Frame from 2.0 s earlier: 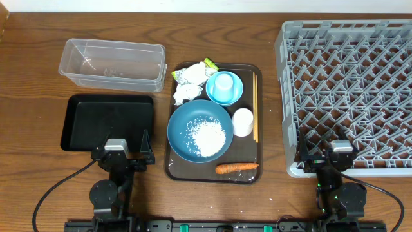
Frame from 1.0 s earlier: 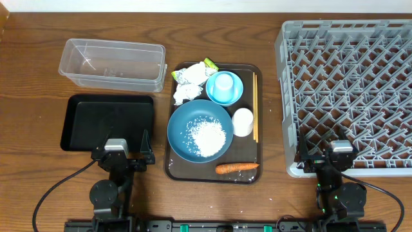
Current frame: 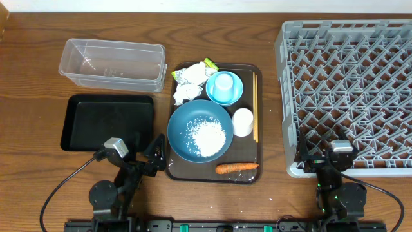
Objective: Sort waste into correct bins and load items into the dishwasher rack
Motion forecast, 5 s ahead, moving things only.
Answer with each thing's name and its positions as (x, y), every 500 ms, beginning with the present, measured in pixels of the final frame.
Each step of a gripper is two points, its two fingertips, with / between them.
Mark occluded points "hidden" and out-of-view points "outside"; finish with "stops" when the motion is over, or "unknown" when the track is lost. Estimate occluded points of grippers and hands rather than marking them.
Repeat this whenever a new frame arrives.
robot's left gripper: (138, 133)/(162, 134) (135, 137)/(162, 130) (152, 129)/(178, 123) (178, 129)/(209, 138) (211, 131)/(238, 146) (211, 140)/(233, 155) (214, 141)/(232, 154) (214, 143)/(227, 152) (218, 146)/(223, 150) (223, 141)/(224, 142) (219, 136)/(228, 143)

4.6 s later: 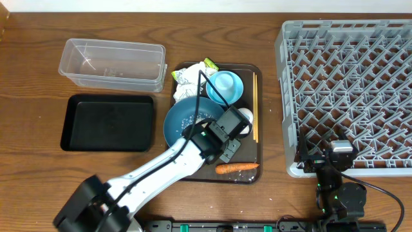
dark blue plate: (196, 128) (196, 128) (196, 128) (196, 128) (195, 128) (185, 116) (173, 101) (153, 91) (134, 89) (134, 92) (128, 96)
white rice: (203, 134) (203, 134) (203, 134) (203, 134) (202, 133) (187, 122) (169, 107) (150, 102) (135, 109) (130, 116) (123, 124)
robot's left gripper: (224, 139)/(225, 139) (217, 137)/(227, 145) (214, 145)/(224, 153) (217, 148)/(220, 151) (219, 145)/(220, 145) (223, 140)/(223, 140) (209, 121)/(209, 122) (181, 93)/(182, 93) (158, 82)/(159, 82) (148, 79)/(149, 79) (128, 80)/(129, 80)

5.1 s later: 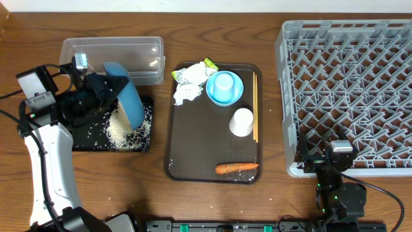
dark blue plate: (125, 96) (117, 97) (116, 98) (123, 100) (138, 105) (163, 115) (188, 126) (197, 132) stops
robot's left gripper: (127, 80)/(127, 79) (111, 81)/(111, 80) (102, 82)/(102, 81) (106, 85)/(105, 84) (163, 98)/(163, 98) (215, 129)/(216, 129) (221, 134)/(222, 134) (214, 135)/(229, 138) (211, 130)/(230, 137) (229, 158)/(244, 172) (232, 158)/(244, 178)

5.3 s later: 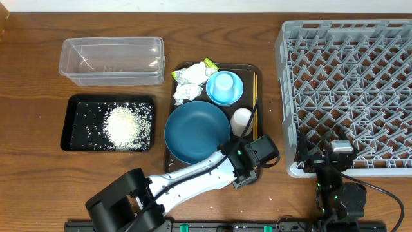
orange carrot: hidden hidden hidden hidden hidden hidden hidden hidden hidden (134, 105) (126, 110)
robot's left gripper: (231, 154)/(242, 174) (233, 154)/(242, 172) (232, 155)/(241, 173) (233, 158)/(242, 176) (234, 158)/(242, 176) (236, 163)/(241, 175) (237, 165)/(240, 173) (238, 165)/(240, 171) (243, 150)/(247, 156) (171, 99)/(177, 101) (107, 106)/(112, 102)

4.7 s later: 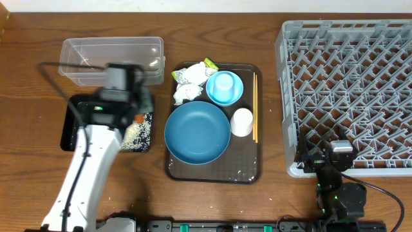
orange carrot: (134, 105) (119, 115) (118, 119) (118, 120) (118, 120) (118, 120) (118, 120) (118, 120) (118, 120) (118, 120) hidden
robot's left gripper: (129, 98)/(135, 97) (109, 114)/(113, 109) (110, 119)/(115, 113) (110, 123)/(115, 116) (125, 96)/(144, 79) (185, 106)/(212, 109) (175, 115)/(204, 122) (186, 124)/(214, 133) (179, 106)/(205, 112) (170, 64)/(197, 68) (174, 75)/(197, 81)

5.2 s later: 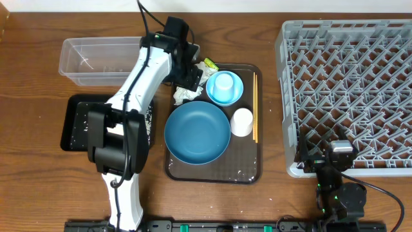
crumpled white napkin: (187, 93) (187, 93) (188, 94) (190, 94) (178, 78) (156, 53) (135, 28) (129, 41) (128, 65) (127, 74) (127, 74)
robot's left gripper: (175, 80)/(196, 86) (174, 85)/(193, 93) (176, 91)/(192, 98) (183, 93)/(187, 95) (185, 88)/(186, 88) (181, 58)/(181, 58) (131, 36)/(133, 36) (121, 49)/(140, 44) (178, 53)/(197, 55) (181, 63)/(199, 67) (181, 69)/(198, 72)

